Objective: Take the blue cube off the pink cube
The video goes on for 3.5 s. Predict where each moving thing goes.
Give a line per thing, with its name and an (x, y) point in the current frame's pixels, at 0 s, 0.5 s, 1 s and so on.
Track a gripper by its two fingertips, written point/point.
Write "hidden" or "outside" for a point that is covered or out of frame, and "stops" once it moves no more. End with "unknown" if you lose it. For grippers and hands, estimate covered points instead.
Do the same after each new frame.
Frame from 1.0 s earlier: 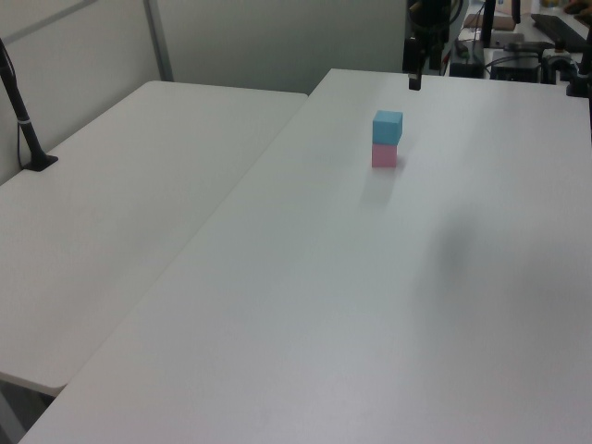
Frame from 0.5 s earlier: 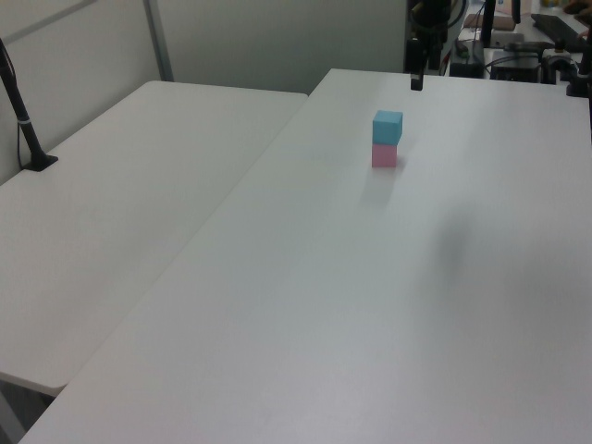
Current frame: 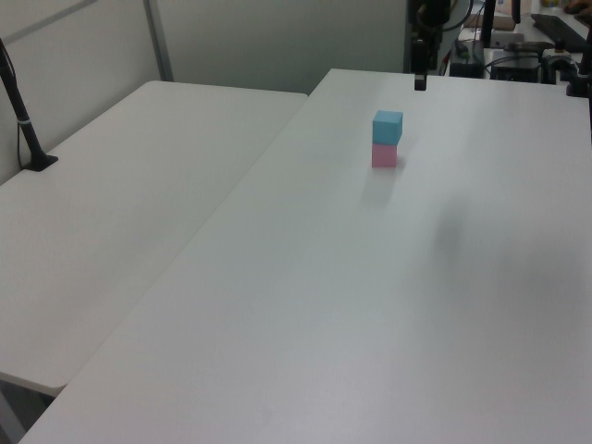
blue cube: (388, 128) (388, 128) (388, 128) (388, 128) (386, 127) (380, 130) (366, 167) (364, 186)
gripper: (432, 70)/(421, 90) (412, 86)/(402, 104) (399, 104)/(388, 122) (395, 108)/(384, 127) (388, 114)/(381, 128) (387, 104)/(381, 116) (363, 158)/(357, 170) (376, 139)/(365, 162)

